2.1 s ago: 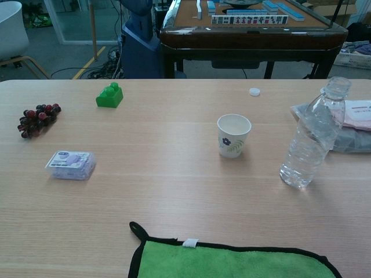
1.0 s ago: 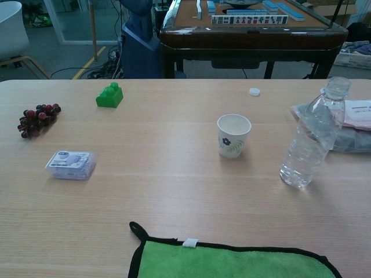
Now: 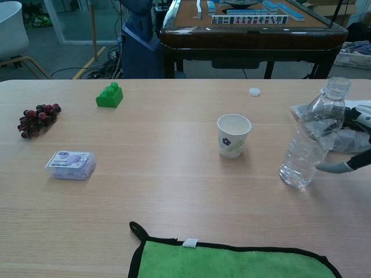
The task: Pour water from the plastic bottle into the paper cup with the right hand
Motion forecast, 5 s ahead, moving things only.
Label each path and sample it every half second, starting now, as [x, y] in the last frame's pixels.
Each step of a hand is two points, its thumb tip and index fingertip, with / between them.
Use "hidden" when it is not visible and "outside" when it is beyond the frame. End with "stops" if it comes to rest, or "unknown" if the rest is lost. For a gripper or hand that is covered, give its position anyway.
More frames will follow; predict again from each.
clear plastic water bottle: [314, 137] [305, 138] [300, 140] [298, 137] [304, 120] [301, 100] [294, 93] [289, 87] [288, 86] [290, 87] [292, 89]
five-fingered robot hand: [316, 166]/[301, 116] [299, 170]/[283, 124] [290, 173]/[275, 131] [286, 164]/[278, 131] [288, 148]/[283, 116] [289, 127]/[284, 93] [290, 116]/[281, 79] [293, 109]/[276, 73] [296, 105]/[274, 73] [301, 103]/[275, 74] [305, 103]/[277, 76]

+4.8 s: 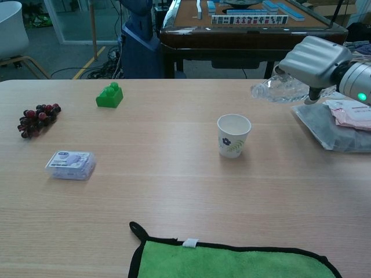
clear plastic water bottle: [293, 87] [290, 90] [284, 93] [282, 95] [281, 95] [277, 98] [270, 101] [272, 99] [280, 102] [288, 110] [291, 120]
five-fingered robot hand: [305, 103]/[278, 75] [304, 103]/[275, 78] [299, 103]/[269, 81] [298, 104]/[267, 83] [297, 105]/[266, 84] [290, 111]/[267, 87] [275, 120]/[258, 93] [270, 123]/[261, 89] [270, 128]/[267, 93] [276, 135]/[275, 103] [280, 144]/[277, 112]

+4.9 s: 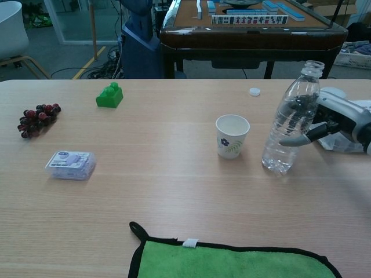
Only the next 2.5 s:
five-fingered robot hand: [280, 142]/[278, 111] [278, 148]/[273, 117] [280, 152]/[269, 120] [289, 152]/[271, 111] [325, 148]/[301, 99] outside

